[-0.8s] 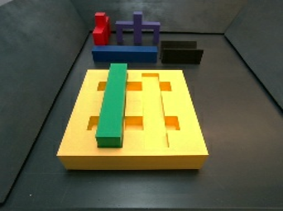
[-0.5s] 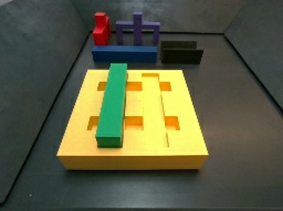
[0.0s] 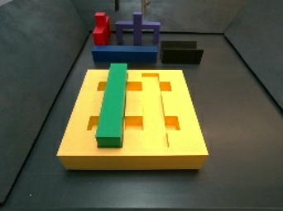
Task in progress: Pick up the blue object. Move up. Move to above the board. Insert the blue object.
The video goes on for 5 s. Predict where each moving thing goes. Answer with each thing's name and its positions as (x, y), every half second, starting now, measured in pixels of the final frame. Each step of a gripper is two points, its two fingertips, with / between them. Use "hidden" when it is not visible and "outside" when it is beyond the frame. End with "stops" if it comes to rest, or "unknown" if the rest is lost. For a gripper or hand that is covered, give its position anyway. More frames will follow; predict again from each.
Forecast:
long blue rectangular block: (125, 54) (125, 54) (125, 54) (125, 54) (125, 54) (126, 55) (127, 55) (127, 55) (125, 50) (124, 41) hidden
robot gripper: (117, 10)/(144, 15) (120, 25)/(141, 34) (124, 35)/(137, 46) (128, 45)/(131, 59) (127, 48)/(128, 62) (127, 49)/(127, 60) (127, 51)/(127, 58) (126, 51)/(126, 58) (124, 45)/(125, 52) (123, 37)/(124, 44) outside

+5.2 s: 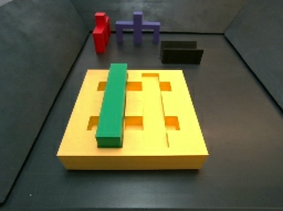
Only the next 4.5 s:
long blue rectangular block: hidden hidden hidden hidden hidden (133, 7) (142, 40) (153, 67) (158, 93) (154, 107)
robot gripper: outside outside outside outside outside outside (128, 28)/(164, 30) (138, 59)/(167, 61) (143, 87)/(170, 89) (141, 98)/(165, 99)

